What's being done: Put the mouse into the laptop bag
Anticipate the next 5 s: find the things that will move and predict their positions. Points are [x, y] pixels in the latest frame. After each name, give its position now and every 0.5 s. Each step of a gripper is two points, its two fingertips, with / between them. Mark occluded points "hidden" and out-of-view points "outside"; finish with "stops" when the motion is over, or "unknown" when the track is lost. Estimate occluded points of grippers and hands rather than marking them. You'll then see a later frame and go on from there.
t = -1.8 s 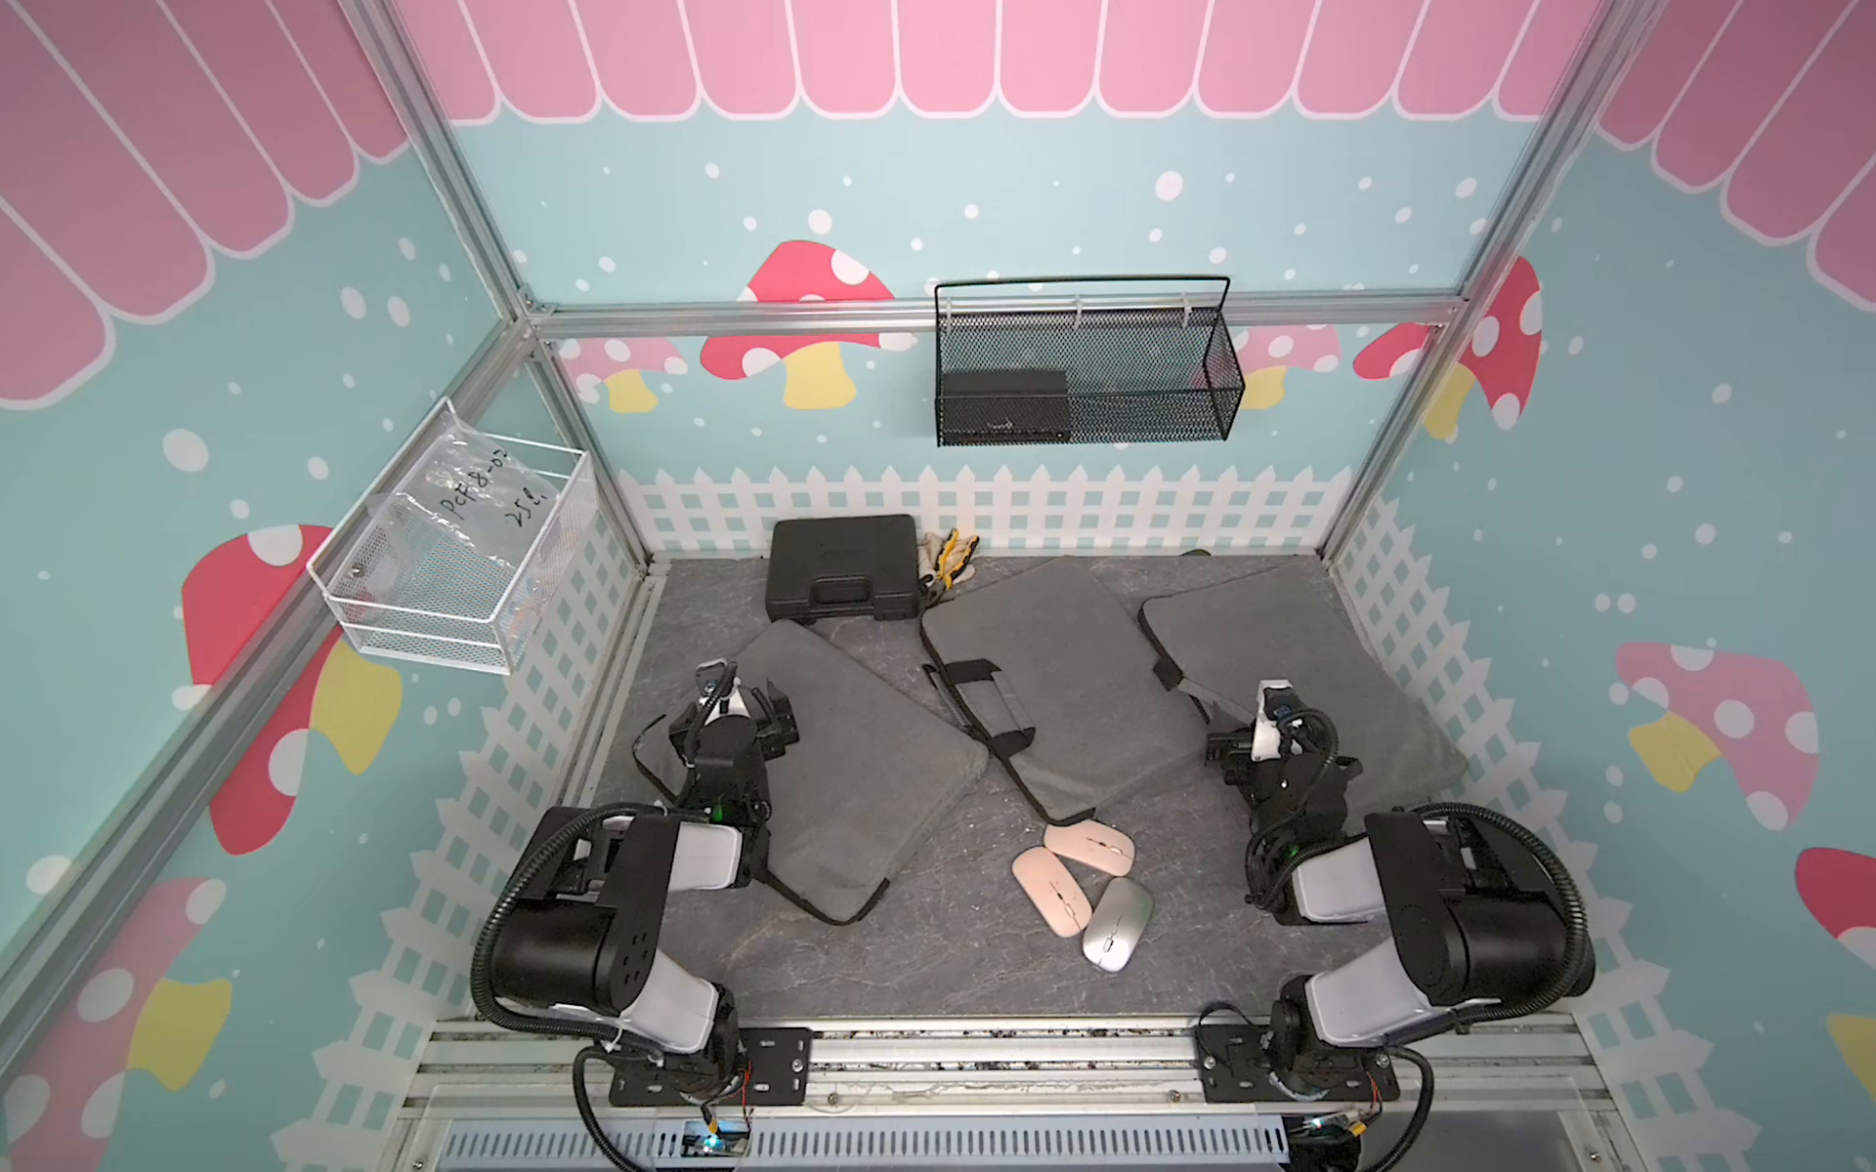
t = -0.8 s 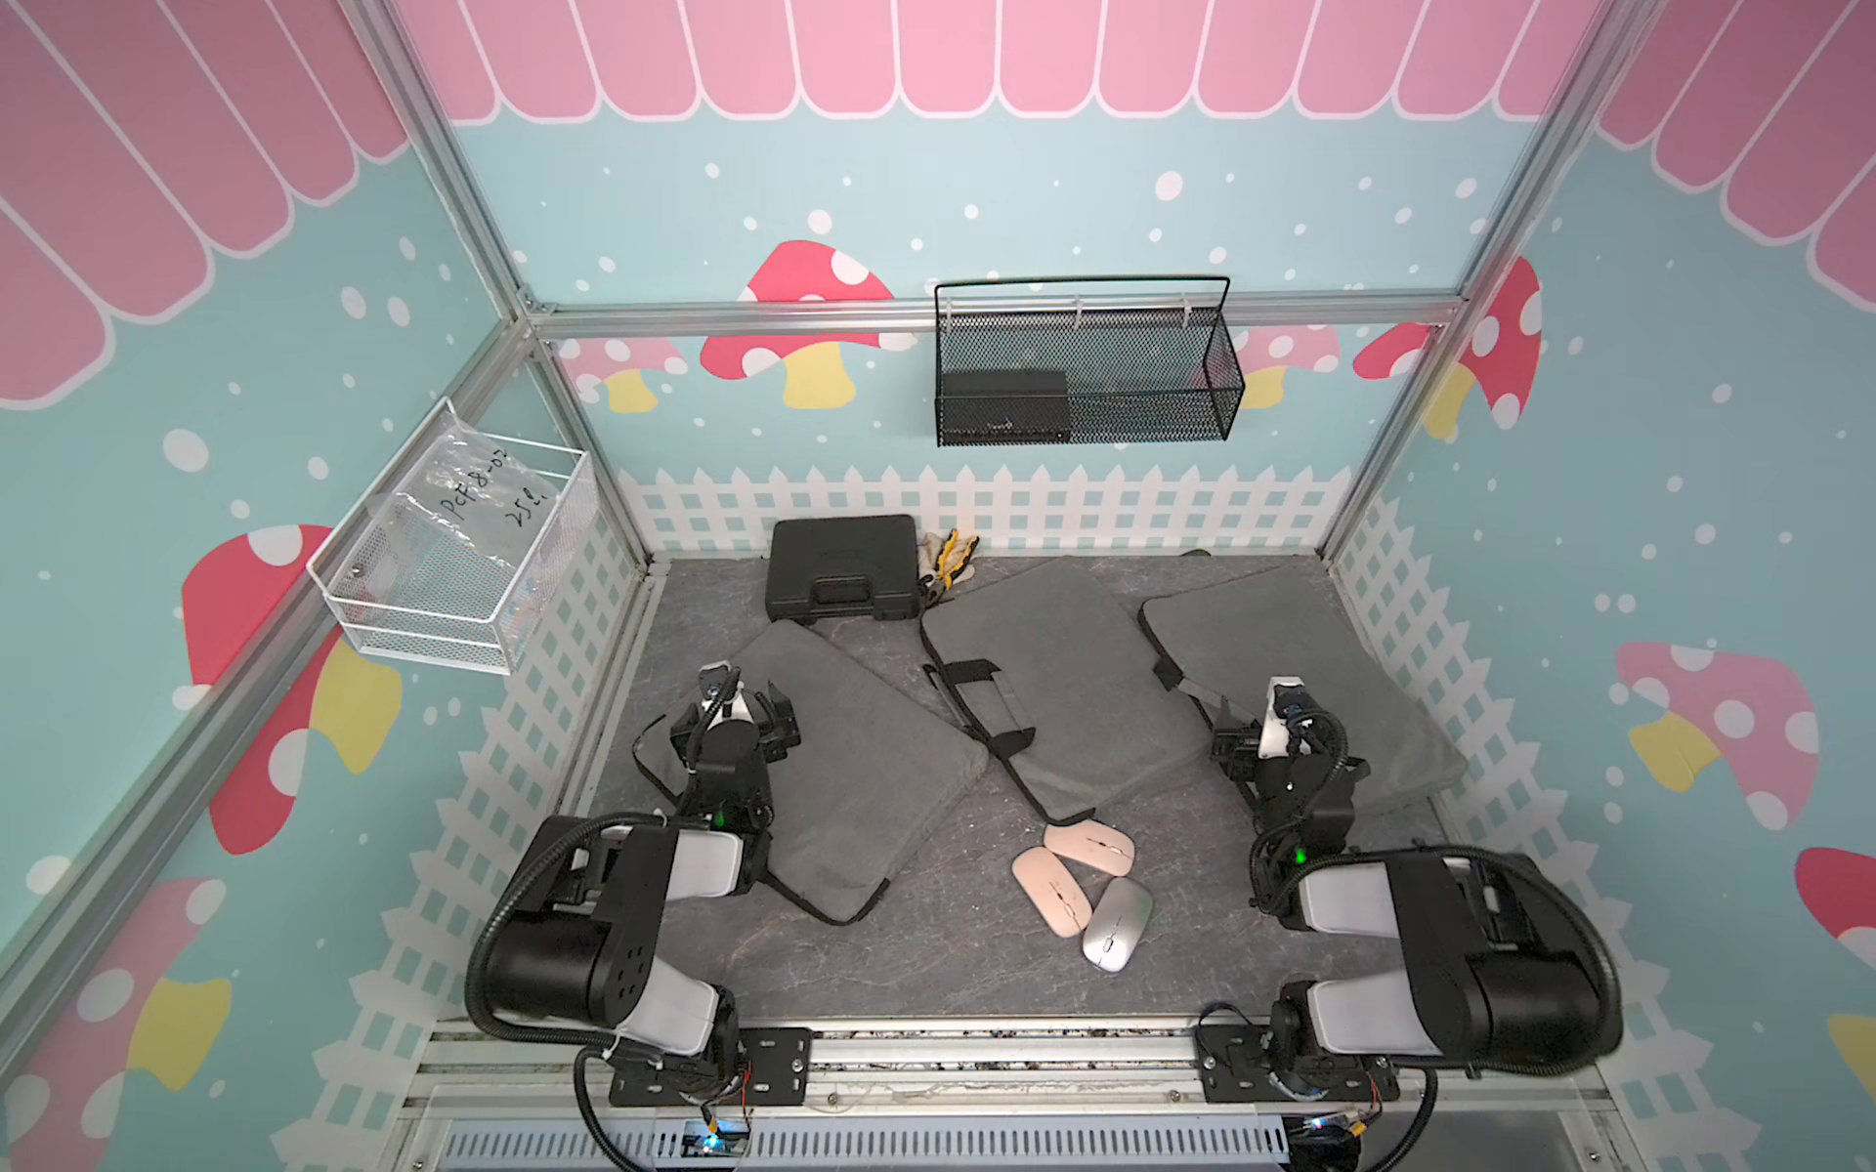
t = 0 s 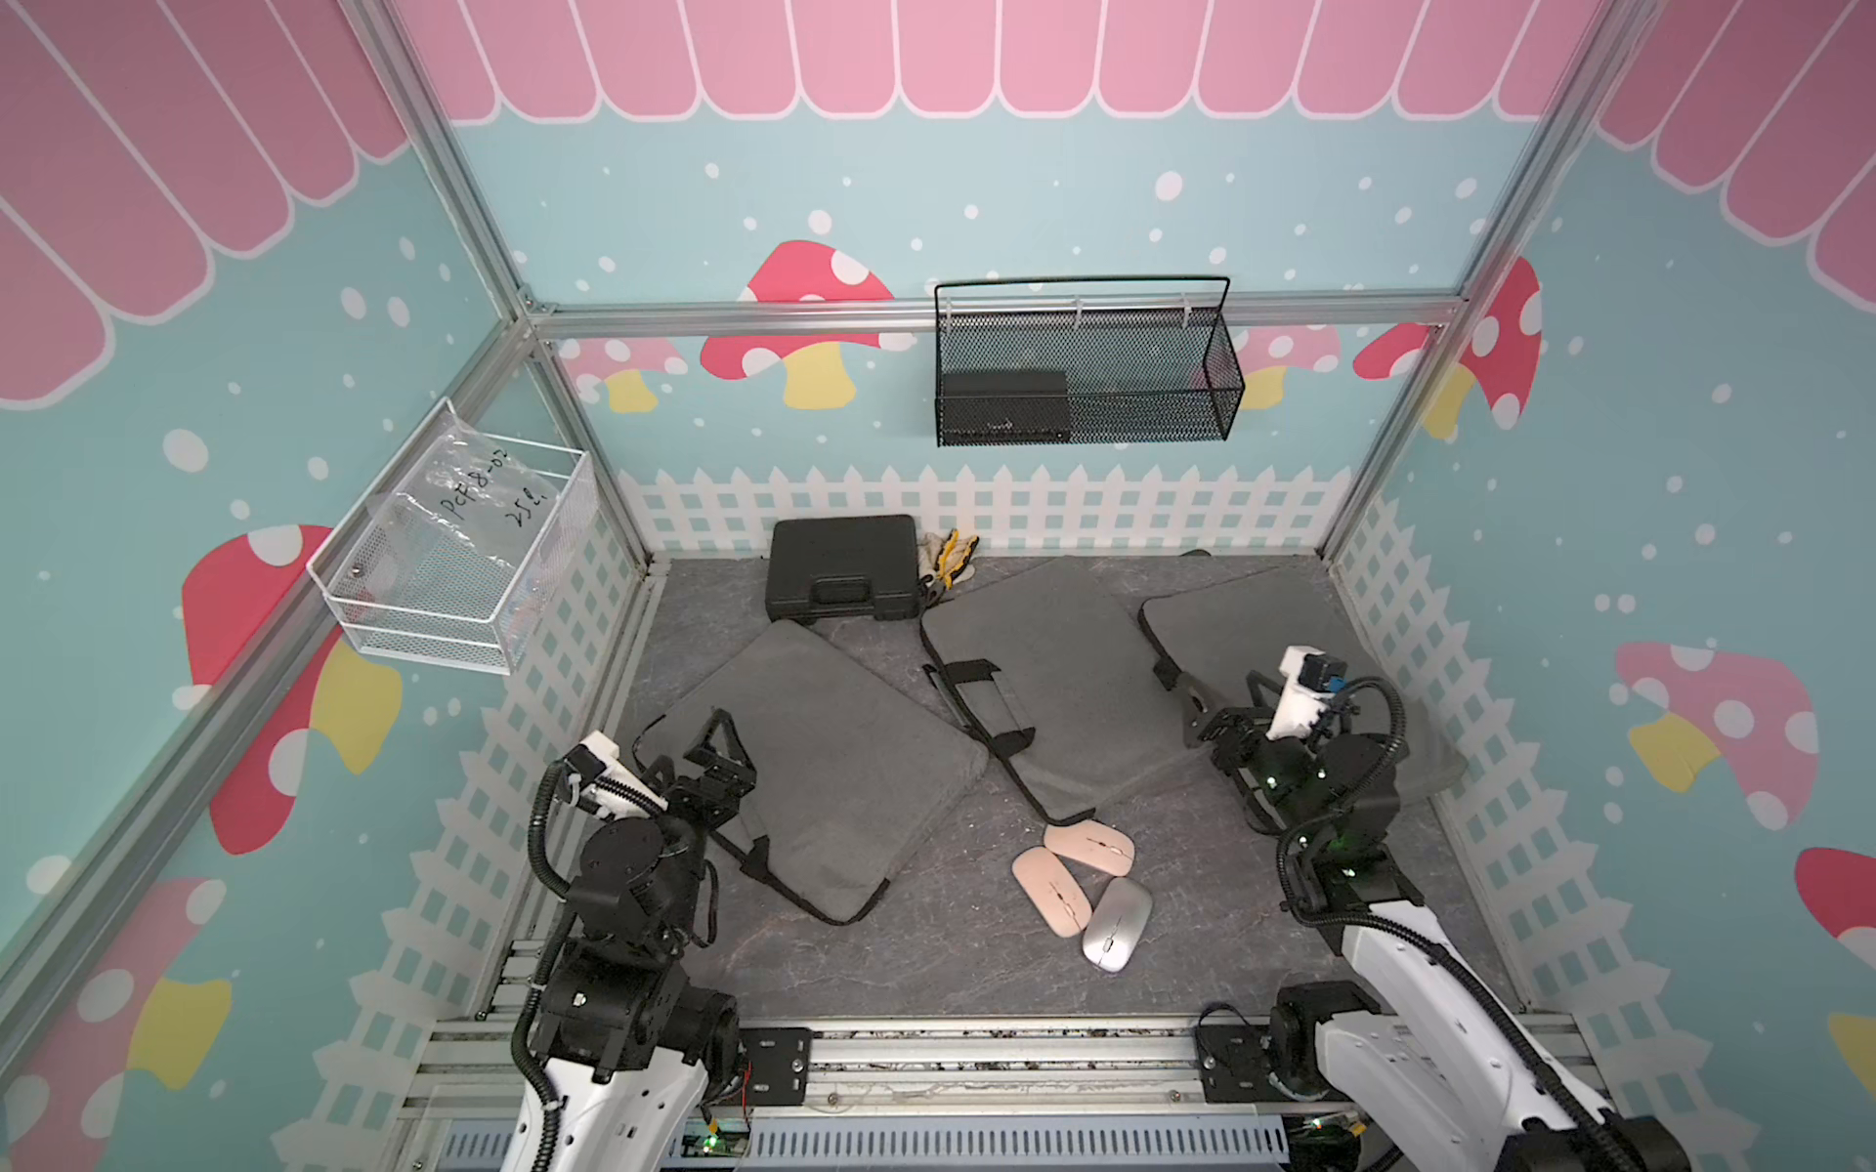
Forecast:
grey laptop bag: [815, 765] [815, 765] [815, 765] [814, 764] [797, 753] [780, 741] stops
robot's left gripper: [669, 753]/[727, 713] [694, 825]/[739, 758] [689, 862]/[726, 790] [709, 856]/[741, 785] [713, 861]/[740, 790] [722, 857]/[747, 787] [720, 856]/[742, 785] [714, 866]/[732, 793] [713, 870]/[730, 798] [720, 873]/[737, 800] [735, 848]/[740, 825]
robot's right gripper: [1190, 674]/[1249, 676] [998, 763]/[1046, 742] [942, 812]/[989, 788] [937, 825]/[984, 804] [908, 780]/[941, 767] [895, 743]/[930, 729] [877, 848]/[916, 813] [869, 882]/[908, 847] [889, 860]/[906, 846] [893, 856]/[893, 855] [884, 879]/[884, 878]

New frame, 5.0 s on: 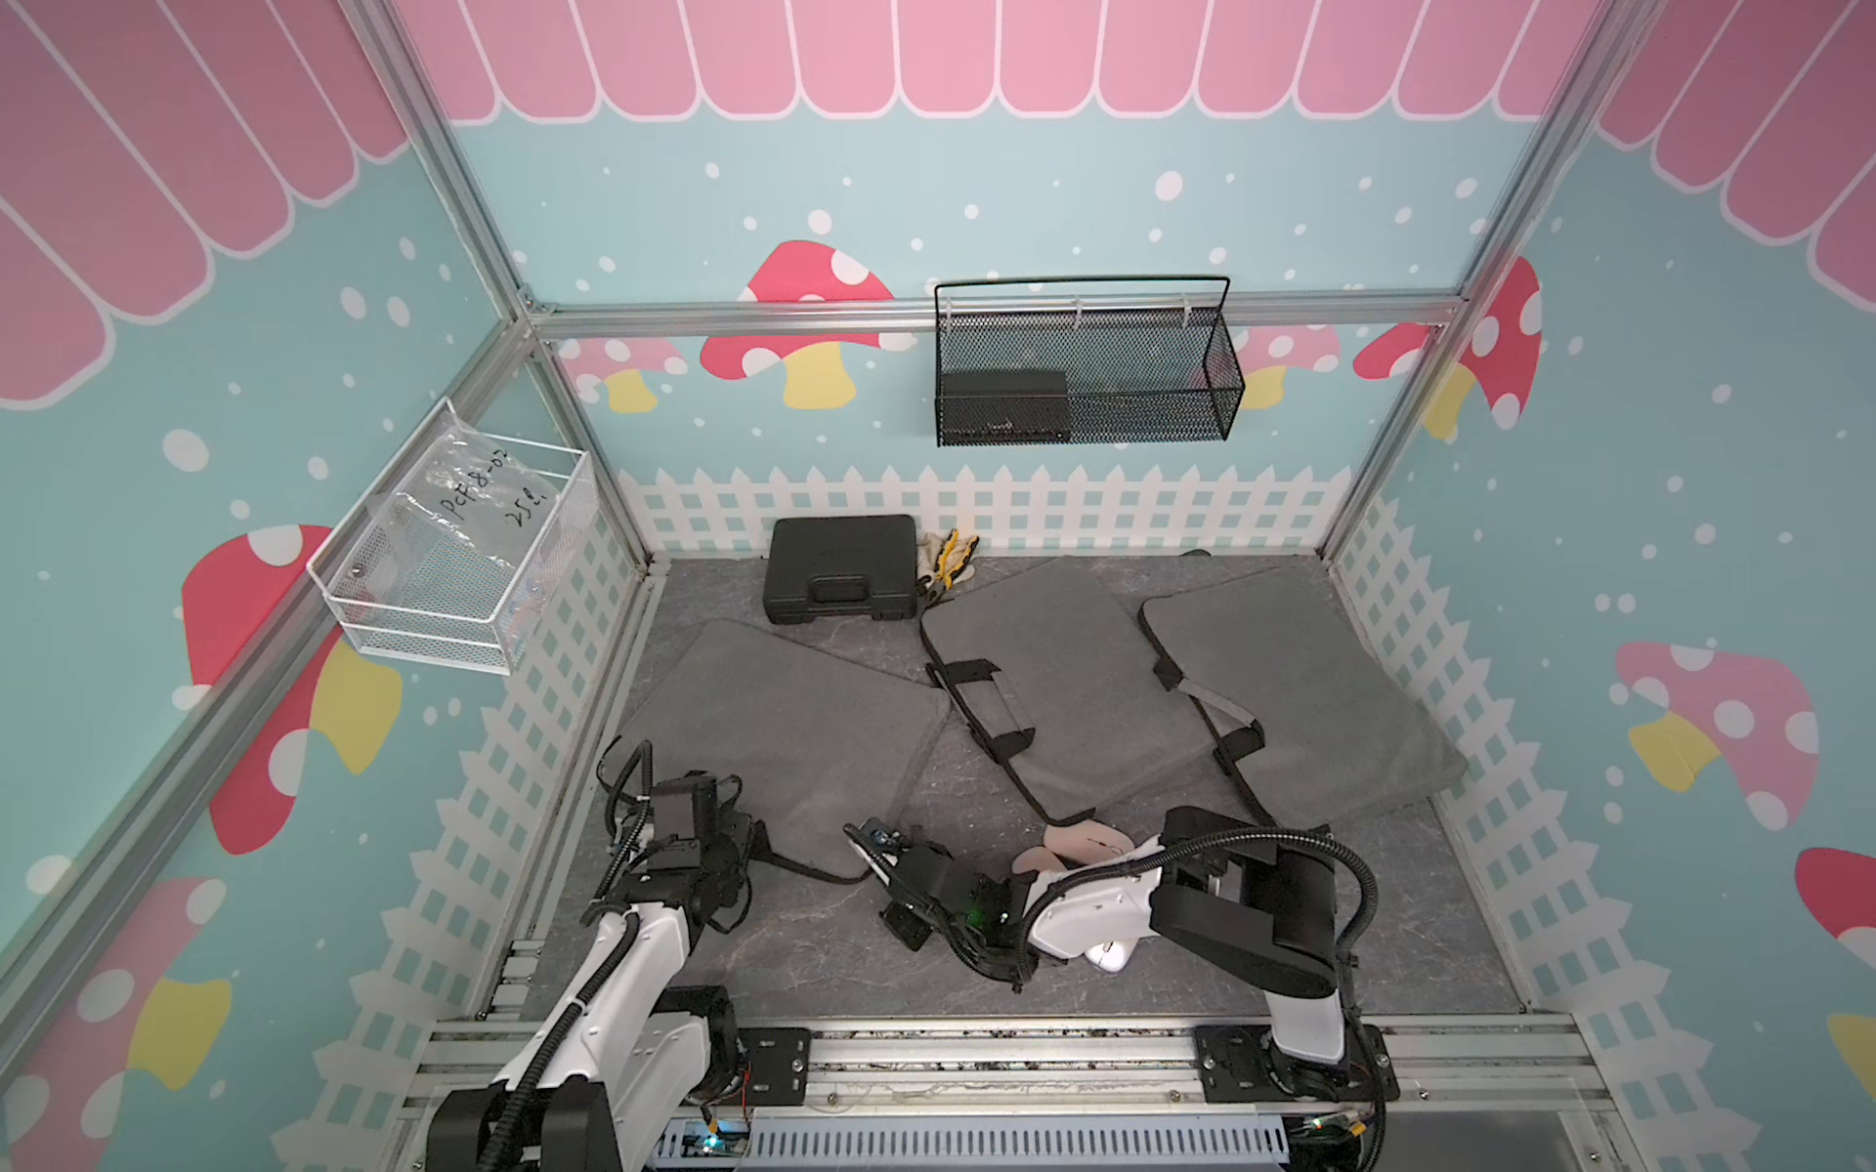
robot's left gripper: [735, 848]/[740, 825] [733, 844]/[734, 837] [725, 843]/[726, 837] [719, 884]/[735, 808] [753, 873]/[766, 804] [763, 849]/[764, 839] [766, 843]/[766, 843] [766, 848]/[769, 831] [740, 871]/[754, 805] [765, 830]/[771, 802] [769, 813]/[769, 812]
robot's right gripper: [884, 879]/[884, 878] [855, 903]/[855, 903] [859, 877]/[859, 877] [916, 780]/[916, 780] [924, 771]/[924, 771] [926, 797]/[927, 797] [906, 850]/[906, 850] [901, 865]/[901, 865] [909, 833]/[909, 833] [911, 837]/[911, 837] [886, 858]/[887, 858]

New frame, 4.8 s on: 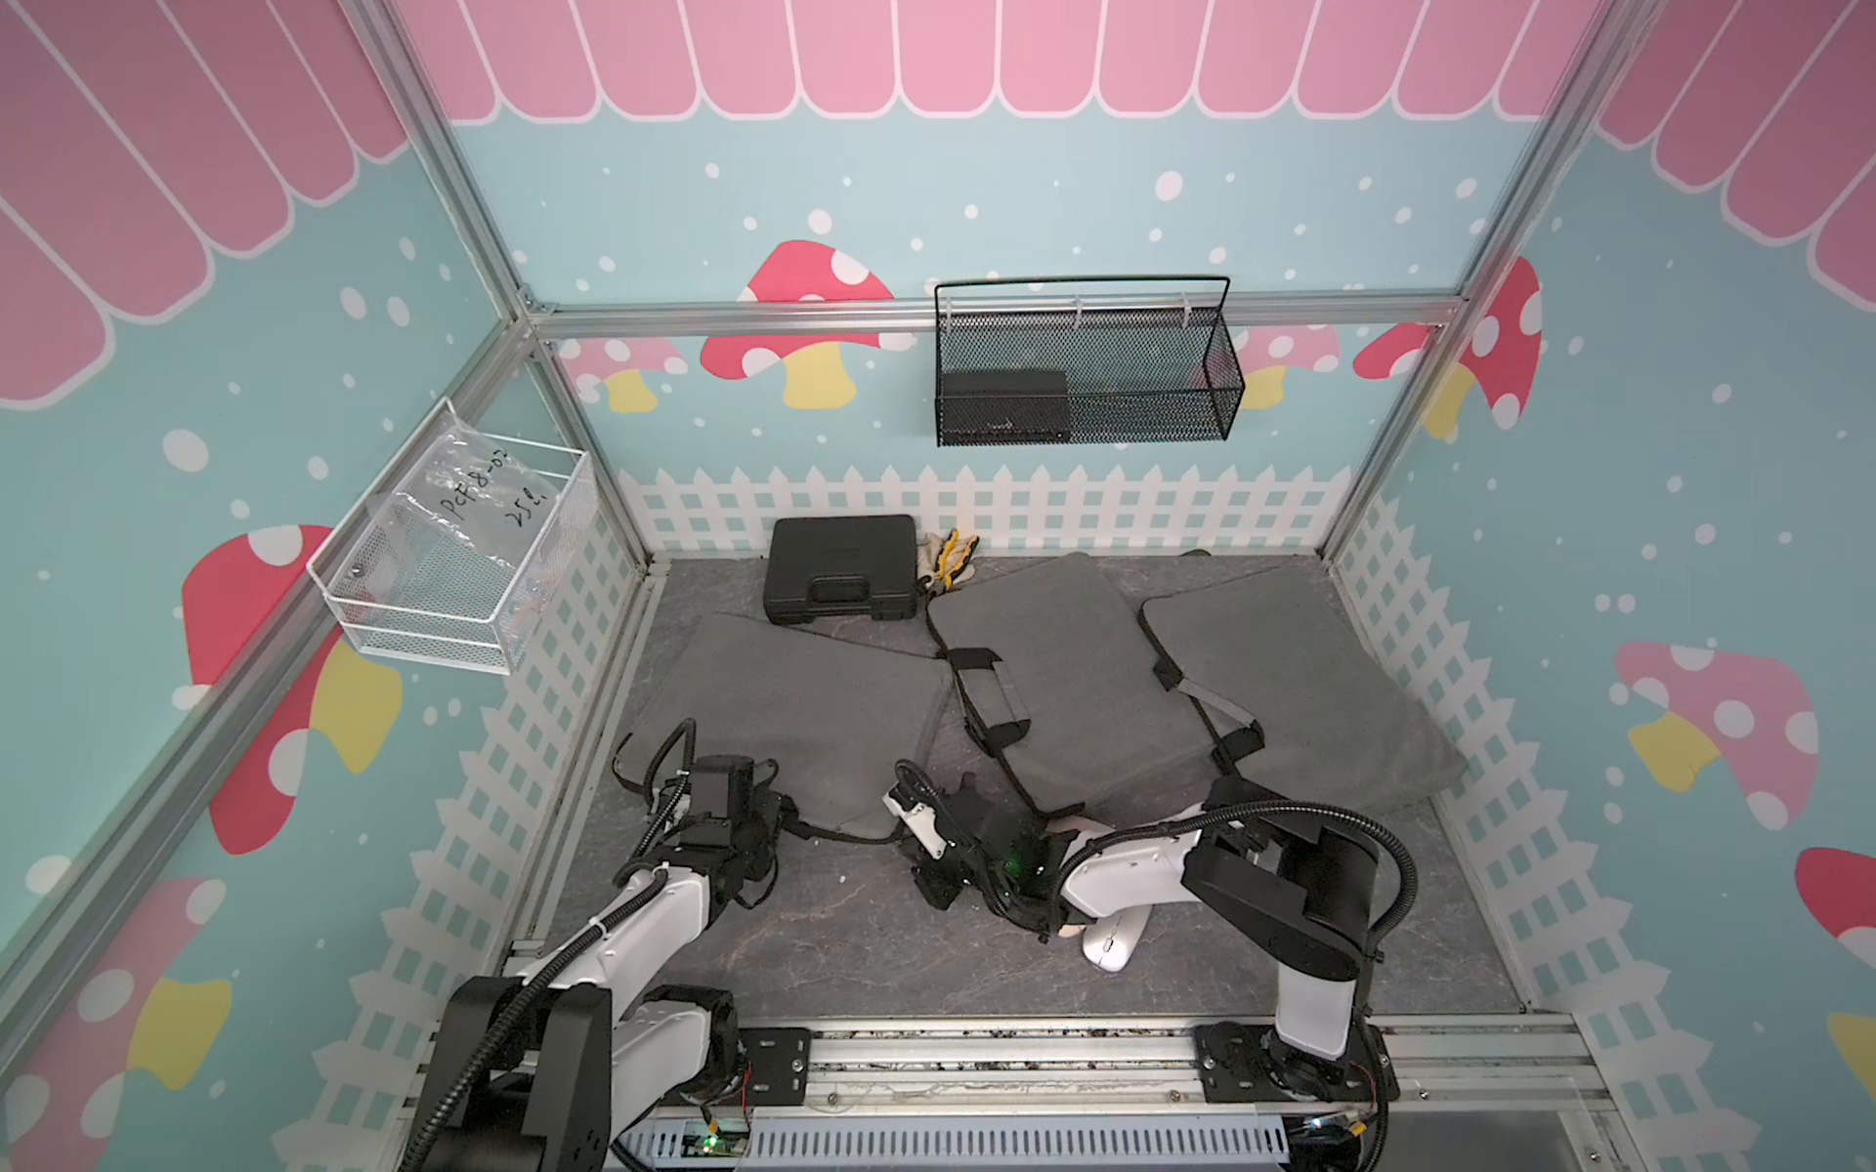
grey laptop bag: [786, 727] [757, 742] [746, 759] [758, 765] [775, 762] [779, 762] [785, 763] [794, 766] [798, 766] [789, 760] [781, 754]
robot's left gripper: [771, 812]/[771, 811] [758, 819]/[758, 818] [726, 876]/[747, 811] [675, 864]/[710, 788] [677, 879]/[712, 804] [708, 878]/[721, 847] [709, 858]/[709, 857] [708, 856]/[708, 855] [705, 857]/[706, 856] [699, 897]/[720, 826] [726, 886]/[740, 835]
robot's right gripper: [904, 849]/[904, 849] [868, 864]/[868, 864] [894, 796]/[894, 796] [935, 732]/[935, 732] [939, 691]/[939, 691] [937, 695]/[937, 695] [960, 735]/[960, 735] [925, 800]/[925, 800] [897, 824]/[897, 824] [879, 782]/[879, 782] [880, 775]/[880, 775]

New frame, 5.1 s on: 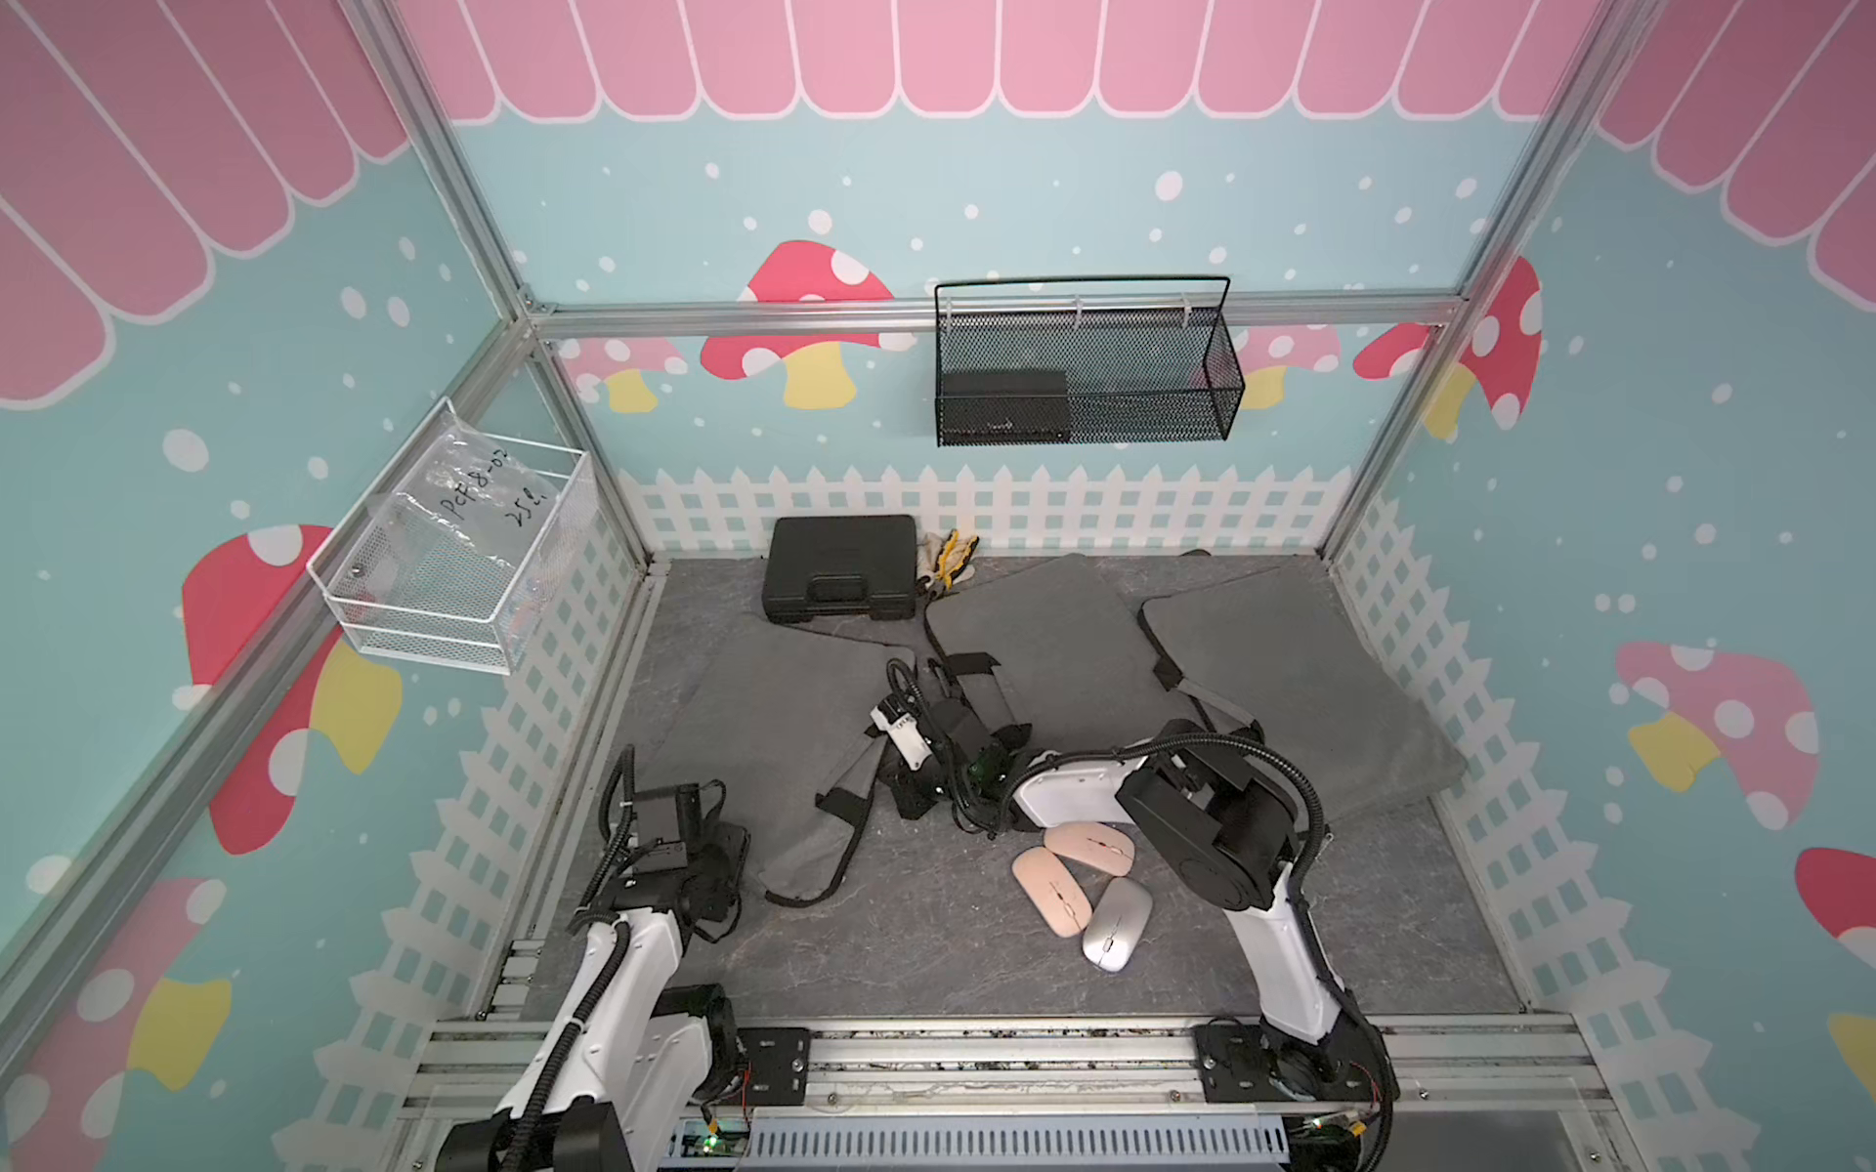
robot's left gripper: [732, 872]/[740, 841] [735, 845]/[737, 838] [728, 871]/[740, 823] [711, 878]/[736, 807] [721, 845]/[727, 825] [723, 832]/[724, 829] [720, 833]/[721, 829] [709, 853]/[711, 844] [683, 902]/[708, 824] [647, 826]/[692, 754] [772, 780]/[829, 744]
robot's right gripper: [881, 776]/[881, 776] [854, 869]/[854, 869] [834, 909]/[834, 909] [869, 862]/[869, 862] [898, 853]/[898, 853] [867, 880]/[867, 880] [837, 888]/[837, 888] [816, 914]/[824, 904] [807, 934]/[841, 882] [922, 855]/[982, 817] [1014, 815]/[1079, 790]

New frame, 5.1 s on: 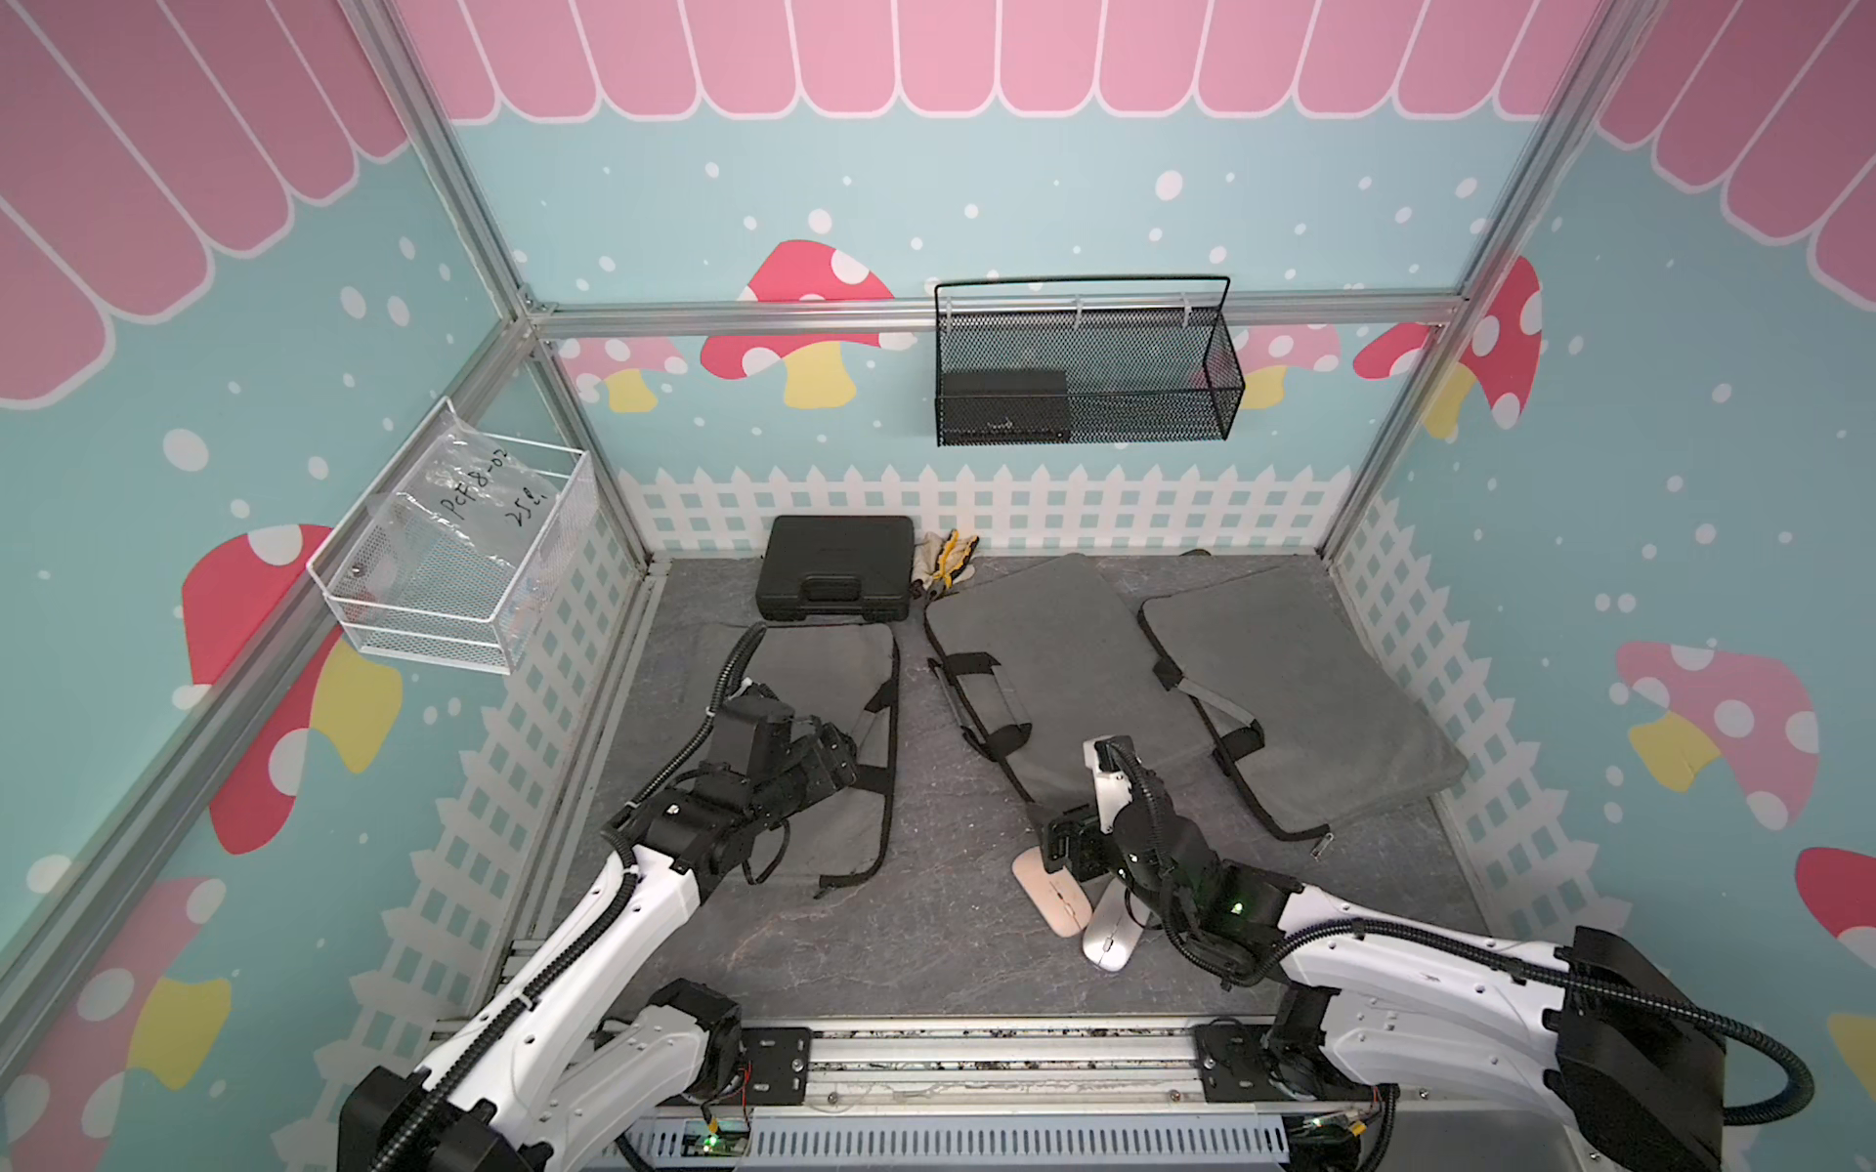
pink computer mouse: [1052, 891] [1052, 891] [1052, 891] [1052, 891] [1052, 891] [1052, 891] hidden hidden [936, 774] [900, 725] [890, 702]
robot's left gripper: [792, 776]/[850, 746] [830, 751]/[872, 737] [842, 751]/[886, 740] [838, 744]/[861, 740] [844, 725]/[845, 725] [839, 700]/[839, 700] [832, 684]/[832, 684] [829, 678]/[830, 678] [828, 676]/[829, 675] [829, 693]/[830, 693] [836, 689]/[836, 689]
robot's right gripper: [1029, 808]/[1095, 789] [1041, 842]/[1101, 824] [1033, 870]/[1090, 847] [1030, 901]/[1087, 877] [1024, 906]/[1081, 879] [1016, 904]/[1071, 878] [1023, 896]/[1061, 878] [995, 869]/[1033, 852] [908, 780]/[945, 768] [888, 700]/[924, 696] [859, 667]/[893, 670]

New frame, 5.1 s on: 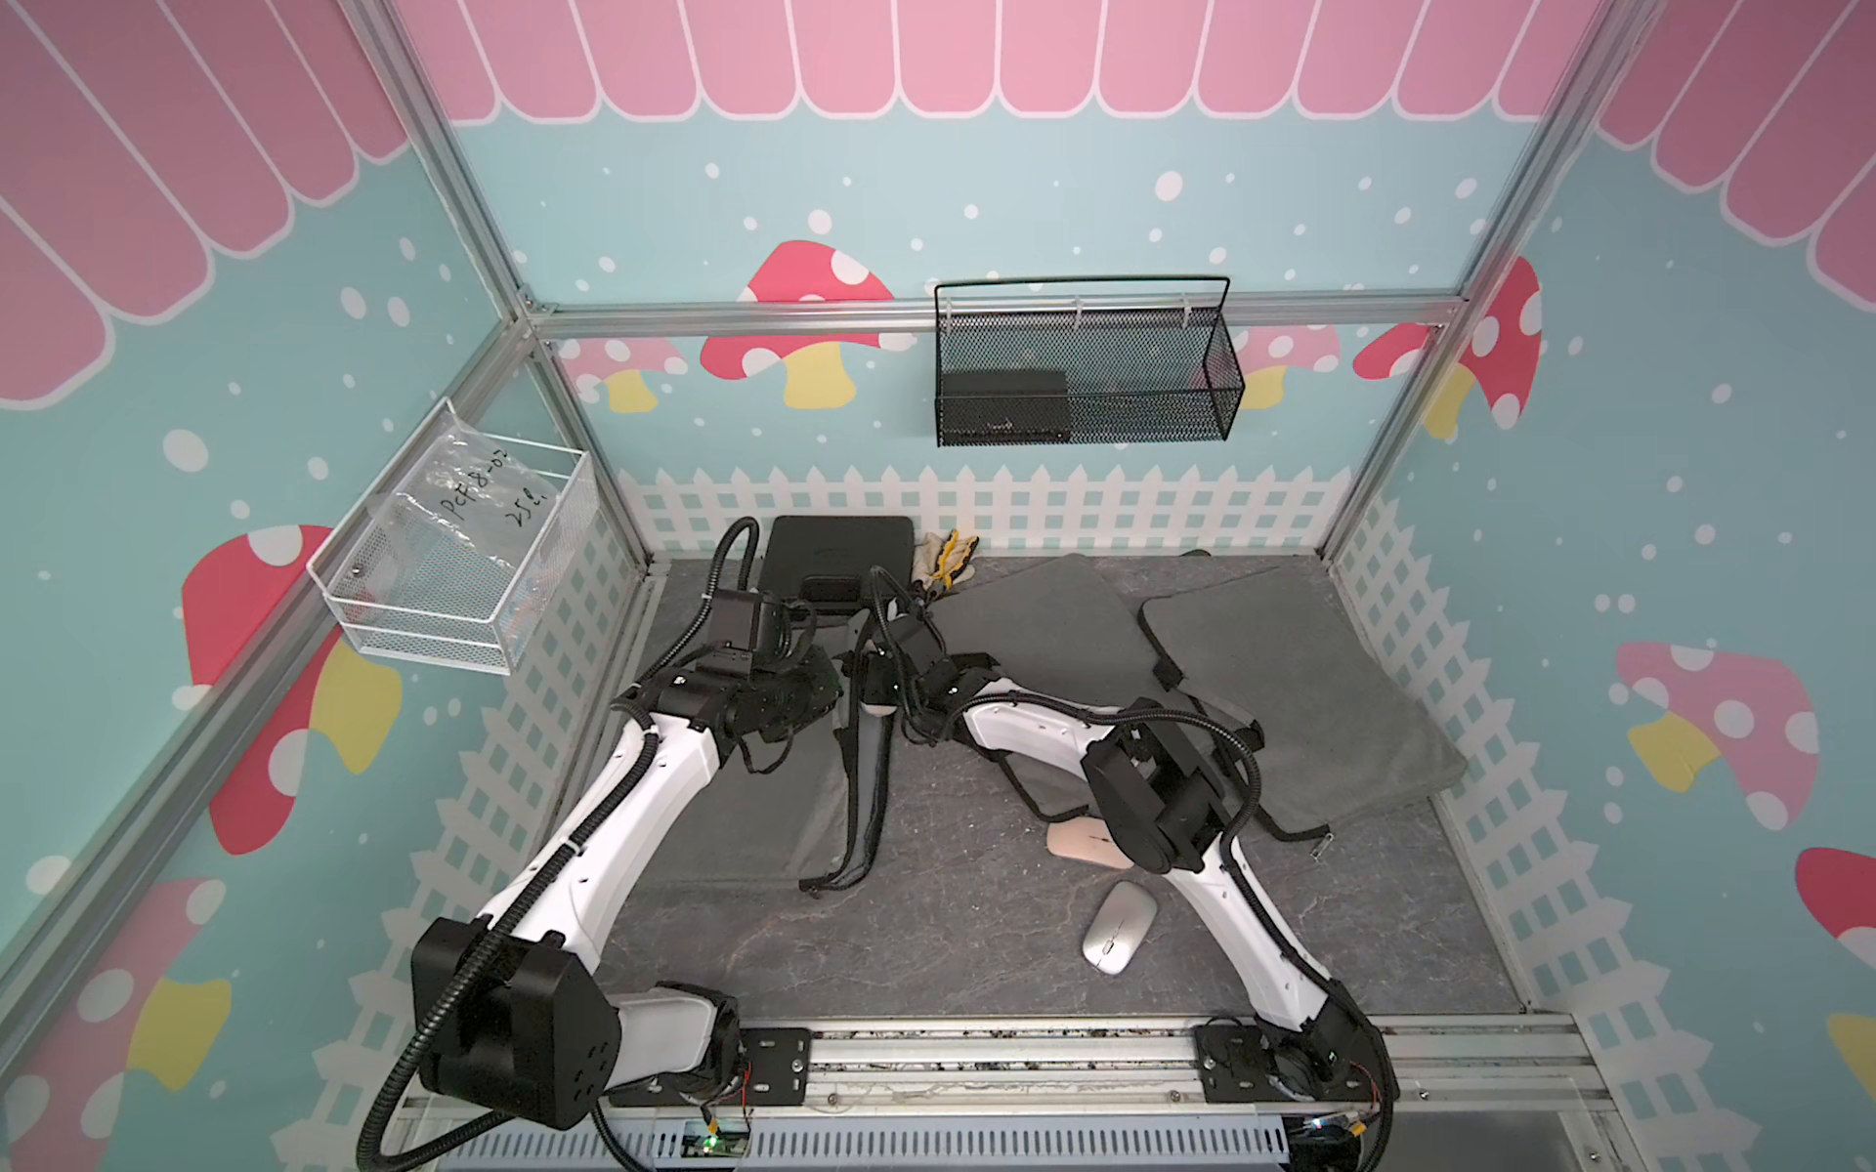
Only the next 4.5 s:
robot's left gripper: [836, 689]/[837, 689] [835, 692]/[836, 692] [832, 700]/[833, 699] [827, 730]/[828, 730] [766, 763]/[820, 718] [729, 869]/[776, 806] [718, 902]/[758, 831] [722, 897]/[758, 827] [725, 897]/[756, 835] [749, 881]/[751, 878]
robot's right gripper: [857, 666]/[891, 670] [844, 686]/[879, 691] [845, 702]/[872, 705] [928, 711]/[970, 708] [982, 747]/[1033, 741] [920, 843]/[970, 818] [834, 907]/[879, 878] [859, 882]/[860, 882] [878, 887]/[916, 865] [829, 870]/[874, 847]

